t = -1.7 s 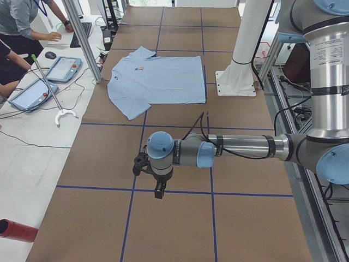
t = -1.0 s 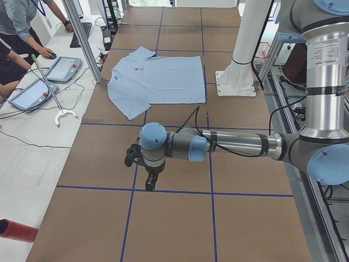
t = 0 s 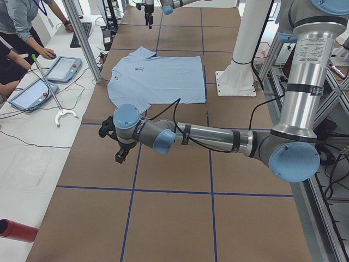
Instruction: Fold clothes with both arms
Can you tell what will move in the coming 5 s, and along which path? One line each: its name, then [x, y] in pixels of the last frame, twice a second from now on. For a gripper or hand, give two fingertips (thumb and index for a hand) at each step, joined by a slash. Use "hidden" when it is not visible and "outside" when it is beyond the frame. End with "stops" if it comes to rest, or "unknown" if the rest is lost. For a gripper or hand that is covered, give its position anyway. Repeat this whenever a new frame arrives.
robot's left gripper: [124, 159]/[134, 143] [120, 156]/[131, 140] [119, 154]/[130, 138] stops
robot's right gripper: [151, 29]/[148, 26] [144, 43]/[142, 39] [142, 46]/[140, 41] [142, 48]/[140, 42] [143, 51]/[141, 45] [143, 50]/[142, 47] [142, 50]/[142, 48] [142, 49]/[141, 48] [141, 48]/[141, 48] [137, 50]/[137, 50] [136, 63]/[136, 63]

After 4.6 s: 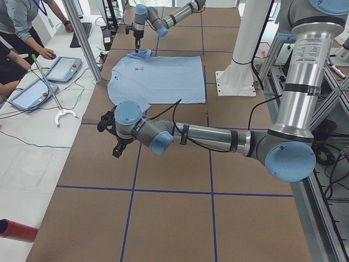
robot's left gripper: [120, 153]/[130, 137] [119, 153]/[130, 137] [119, 152]/[129, 136] [117, 146]/[126, 130] [121, 129]/[125, 115] [129, 119]/[130, 106] [129, 119]/[129, 108] [127, 122]/[128, 112] stops
robot's right gripper: [137, 52]/[137, 52] [135, 64]/[135, 64] [132, 67]/[132, 64] [130, 68]/[132, 61] [137, 57]/[139, 51] [147, 42]/[149, 36] [153, 38]/[154, 32] stops

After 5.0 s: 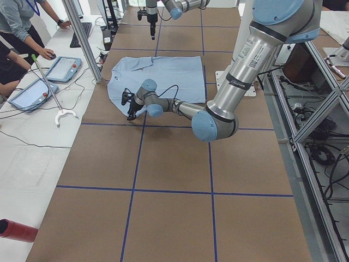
robot's left gripper: [128, 120]/[129, 114] [129, 115]/[129, 114] [131, 105]/[131, 105] [133, 84]/[133, 84] [134, 83]/[133, 81] [133, 82]/[133, 73] [145, 84]/[145, 74] [162, 86]/[163, 74] [165, 86]/[166, 75] stops
robot's right gripper: [154, 40]/[155, 34] [154, 41]/[154, 35] [152, 42]/[153, 36] [152, 41]/[152, 35] [152, 41]/[152, 35] [152, 41]/[152, 35] [161, 44]/[162, 38] [183, 53]/[184, 48] [195, 56]/[195, 51] [198, 58]/[198, 53] [199, 61]/[199, 56]

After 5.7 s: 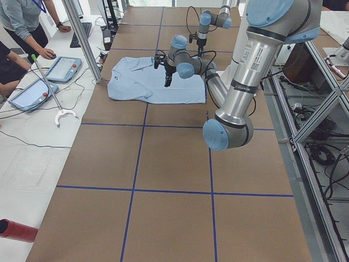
light blue t-shirt: [156, 80] [157, 80] [157, 80] [157, 80] [157, 80] [157, 80] [157, 80] [158, 79] [159, 79] [163, 79] [169, 80]
robot's left gripper: [166, 86]/[167, 75] [166, 87]/[167, 76] [171, 91]/[171, 80] [194, 99]/[191, 88] [207, 103]/[203, 94] [205, 105]/[202, 98] [205, 106]/[202, 99] [204, 103]/[203, 102] [204, 99]/[204, 99] [214, 94]/[214, 93] [225, 94]/[225, 94]
robot's right gripper: [199, 60]/[199, 57] [199, 59]/[199, 59] [199, 58]/[199, 58] [199, 56]/[199, 55] [199, 55]/[199, 55] [199, 56]/[199, 55] [199, 55]/[199, 55] [198, 55]/[198, 55] [199, 55]/[199, 55] [208, 53]/[208, 53] [219, 47]/[219, 47]

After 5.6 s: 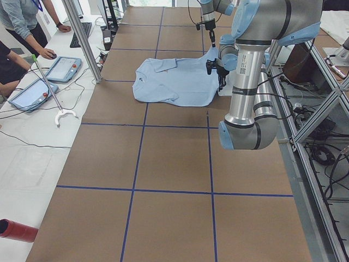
light blue t-shirt: [176, 80] [170, 81] [165, 81] [162, 81] [160, 81] [159, 81] stops
human hand on the left: [53, 53]/[56, 56] [53, 53]/[56, 56] [53, 53]/[56, 56] [53, 53]/[56, 56] [50, 50]/[52, 54] [43, 45]/[45, 49] [37, 42]/[39, 46] [31, 40]/[32, 44] [27, 39]/[28, 43] [24, 38]/[25, 43] [21, 36]/[22, 40]
human hand on the right: [65, 31]/[71, 29] [65, 31]/[71, 29] [65, 31]/[71, 29] [65, 31]/[71, 29] [64, 24]/[69, 23] [61, 10]/[65, 12] outside outside outside outside [50, 14]/[52, 17]
robot's left gripper: [220, 90]/[220, 89] [201, 89]/[201, 88] [176, 91]/[176, 91] [160, 90]/[160, 90] [150, 95]/[150, 95] [144, 96]/[144, 96] [139, 98]/[139, 98] [137, 98]/[137, 97] [137, 96]/[137, 95] [138, 98]/[137, 92] [139, 97]/[137, 87]
robot's right gripper: [214, 48]/[214, 47] [192, 46]/[192, 46] [172, 45]/[172, 45] [161, 47]/[161, 47] [150, 48]/[150, 48] [143, 51]/[143, 51] [142, 52]/[142, 52] [142, 52]/[143, 52] [143, 53]/[143, 53] [141, 54]/[144, 52] [141, 52]/[146, 49]

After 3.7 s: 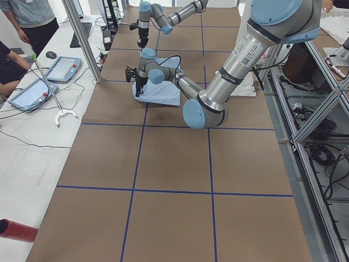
light blue t-shirt: [157, 82] [157, 82] [157, 83] [157, 83] [157, 83] [157, 83] [157, 83] [157, 83] [157, 83] [161, 82] [166, 79]
human hand on the left: [28, 39]/[29, 44] [25, 39]/[27, 43] [23, 38]/[24, 42] [18, 33]/[20, 37] [13, 25]/[15, 29] [8, 18]/[11, 22] [7, 18]/[10, 21] [26, 33]/[29, 36] [47, 48]/[49, 51] [53, 53]/[55, 56] [53, 53]/[55, 56]
human hand on the right: outside outside [50, 14]/[52, 17] outside outside outside outside outside [64, 29]/[69, 28] stops
robot's left gripper: [137, 96]/[137, 96] [137, 97]/[137, 95] [138, 99]/[137, 89] [140, 94]/[139, 84] [143, 91]/[142, 80] [148, 88]/[147, 78] [149, 87]/[148, 77] stops
robot's right gripper: [143, 53]/[143, 53] [142, 54]/[143, 53] [140, 53]/[145, 50] [144, 52]/[149, 49] [156, 53]/[159, 51] [168, 57]/[170, 54] [173, 59]/[175, 55] [175, 61]/[177, 57] [176, 61]/[177, 59] [179, 58]/[179, 58] [192, 57]/[192, 57]

